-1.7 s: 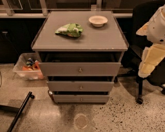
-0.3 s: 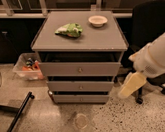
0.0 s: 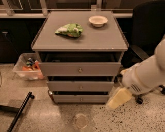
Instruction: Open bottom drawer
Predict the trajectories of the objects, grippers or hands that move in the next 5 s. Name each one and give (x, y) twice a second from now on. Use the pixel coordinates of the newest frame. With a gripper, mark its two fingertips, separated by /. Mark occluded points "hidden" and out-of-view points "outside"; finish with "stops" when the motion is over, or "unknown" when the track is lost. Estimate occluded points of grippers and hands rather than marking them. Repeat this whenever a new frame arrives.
robot gripper with yellow fingers: (108, 108)/(121, 72) (100, 117)/(112, 90) (97, 118)/(109, 97) (96, 115)/(109, 99) (96, 112)/(109, 102) (94, 111)/(106, 102) (91, 109)/(104, 103) (89, 107)/(102, 103) (89, 106)/(100, 103) (89, 105)/(99, 102) (92, 102)/(100, 100)

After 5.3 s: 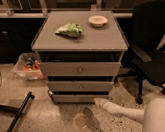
robot gripper with yellow fingers: (94, 99)/(101, 99) (94, 97)/(100, 97) (93, 95)/(99, 95) (93, 93)/(98, 94) (93, 93)/(98, 94) (93, 93)/(98, 94) (93, 93)/(98, 94) (93, 94)/(98, 94) (94, 94)/(98, 94) (94, 95)/(99, 95) (94, 96)/(99, 96)

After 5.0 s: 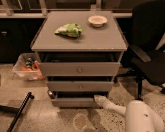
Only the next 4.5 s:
gray drawer with round knob: (81, 100) (81, 100) (81, 101) (81, 102) (82, 103) (81, 104) (81, 105) (81, 108) (81, 111) (81, 111)
robot gripper with yellow fingers: (94, 96)/(99, 96) (95, 97)/(99, 96) (95, 98)/(99, 97) (95, 101)/(100, 99) (95, 104)/(100, 101) (95, 106)/(100, 103) (95, 109)/(101, 104) (94, 112)/(101, 104) (92, 119)/(101, 102) (93, 117)/(102, 100)

